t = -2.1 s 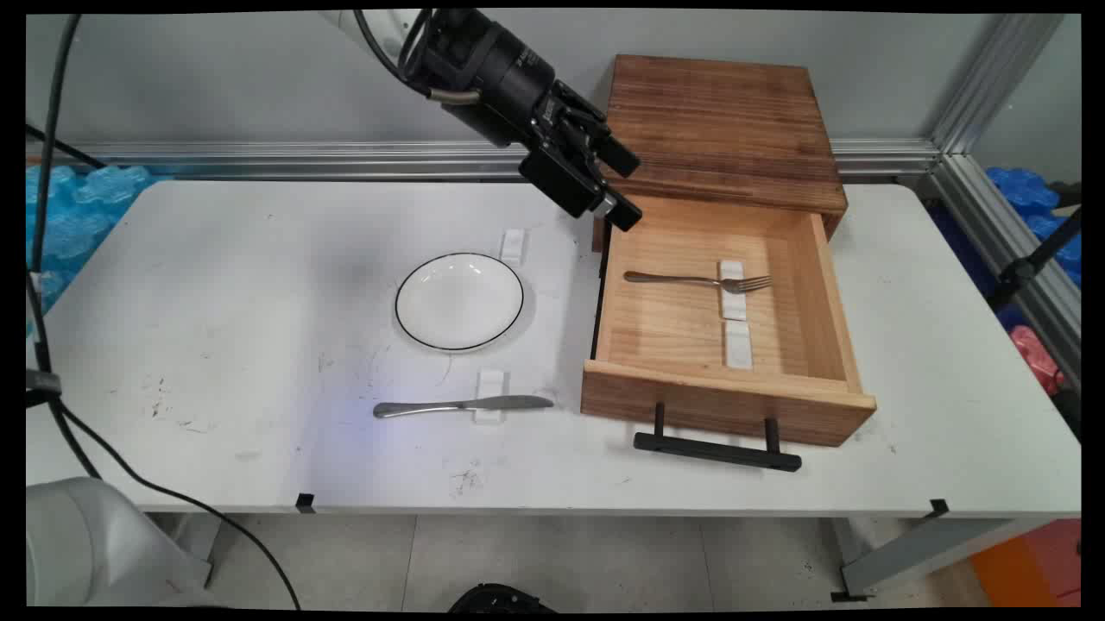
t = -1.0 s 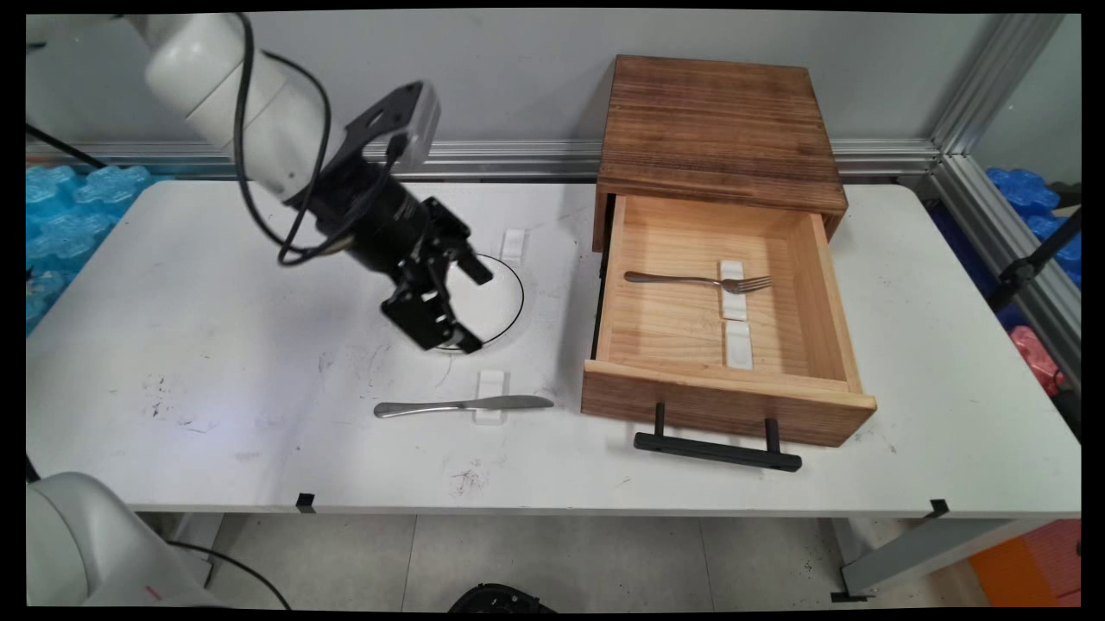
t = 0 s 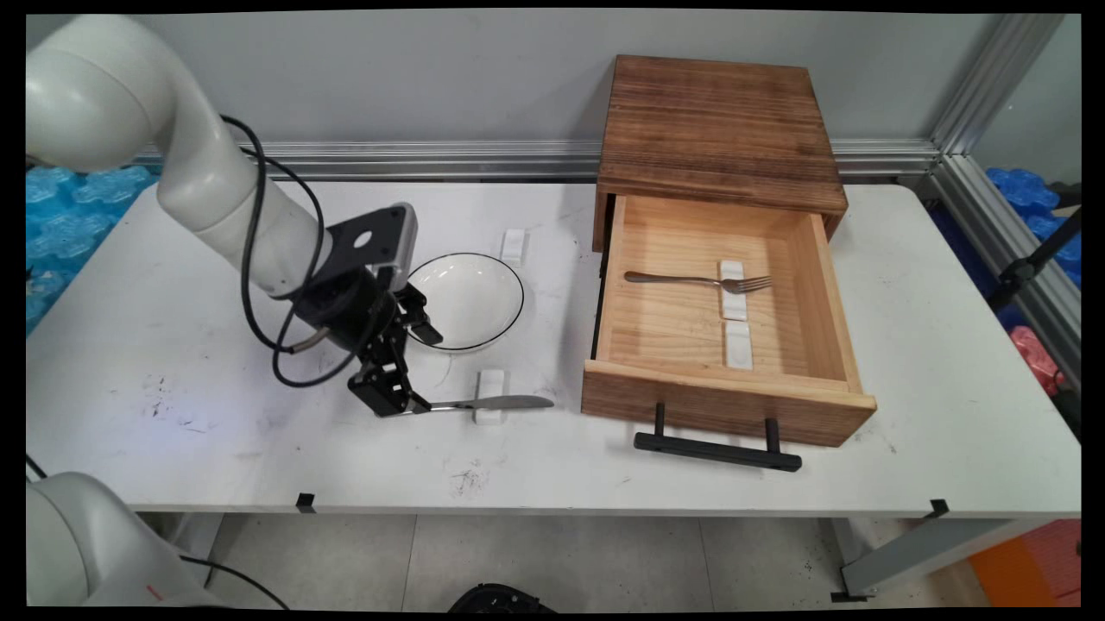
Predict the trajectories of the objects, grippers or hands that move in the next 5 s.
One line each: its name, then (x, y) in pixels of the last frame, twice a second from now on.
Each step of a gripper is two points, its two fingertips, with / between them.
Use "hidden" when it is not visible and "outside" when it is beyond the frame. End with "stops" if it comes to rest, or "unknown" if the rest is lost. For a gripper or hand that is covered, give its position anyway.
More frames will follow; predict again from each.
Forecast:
black robot gripper: (426, 409)/(439, 340) (430, 417)/(440, 350) (439, 418)/(448, 351) (451, 417)/(458, 351) (456, 420)/(461, 355) (455, 424)/(460, 359) (452, 428)/(458, 364) (452, 421)/(456, 382) (452, 413)/(454, 400) (448, 412)/(452, 401) (440, 402)/(443, 391)

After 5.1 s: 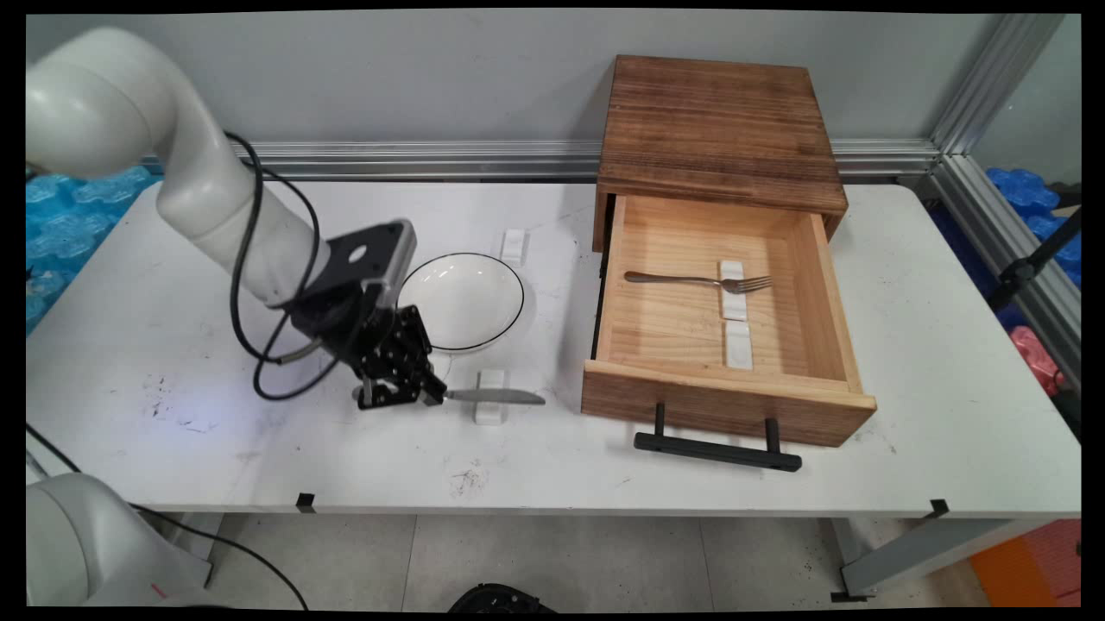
silver table knife: (452, 395) (475, 347) (516, 295) (592, 258) (666, 261) (721, 284) (737, 308) (737, 321) (733, 333) (725, 340) (720, 342)
black robot gripper: (439, 400)/(442, 390) (458, 352)/(463, 341) (496, 301)/(501, 289) (570, 265)/(574, 253) (644, 268)/(647, 256) (700, 290)/(702, 278) (717, 313)/(719, 301) (719, 327)/(721, 314) (715, 338)/(717, 326) (709, 345)/(711, 333) (707, 347)/(708, 335)

